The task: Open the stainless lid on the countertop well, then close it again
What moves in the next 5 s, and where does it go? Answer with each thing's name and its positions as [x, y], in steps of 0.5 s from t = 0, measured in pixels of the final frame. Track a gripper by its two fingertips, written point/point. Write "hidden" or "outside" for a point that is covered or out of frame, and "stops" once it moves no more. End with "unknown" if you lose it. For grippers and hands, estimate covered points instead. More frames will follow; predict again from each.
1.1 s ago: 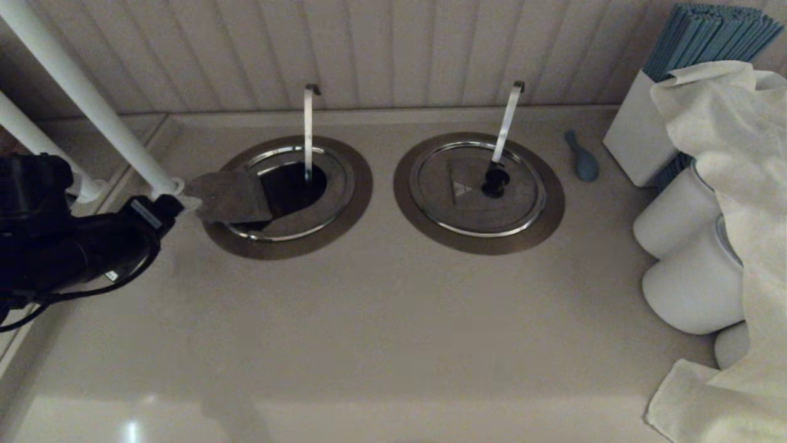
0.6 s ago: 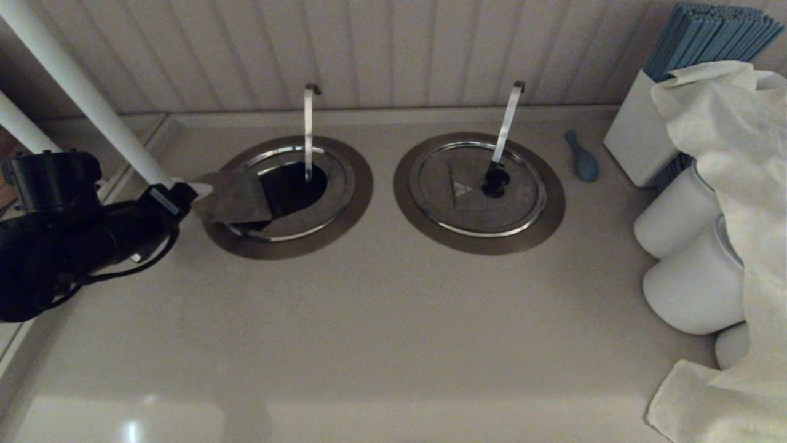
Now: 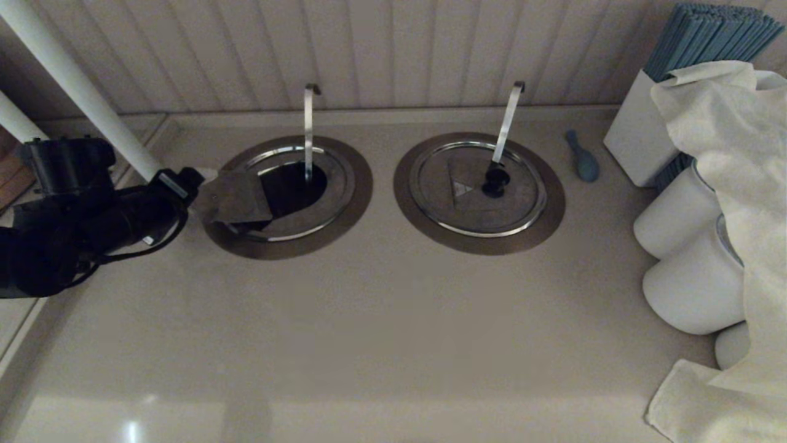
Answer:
hinged stainless lid with black knob: [231, 198] [231, 198] [231, 198] [231, 198] [232, 195] [236, 187] [247, 180] [279, 183] [295, 187] stops
robot's left gripper: [174, 216]/[210, 174] [178, 204]/[213, 163] [180, 192]/[215, 150] [191, 186]/[225, 144] [196, 176]/[230, 133] [200, 157]/[234, 113] [221, 138]/[256, 93] [250, 132]/[286, 87] [218, 132]/[256, 85] [161, 166]/[216, 144] [38, 313]/[42, 313]

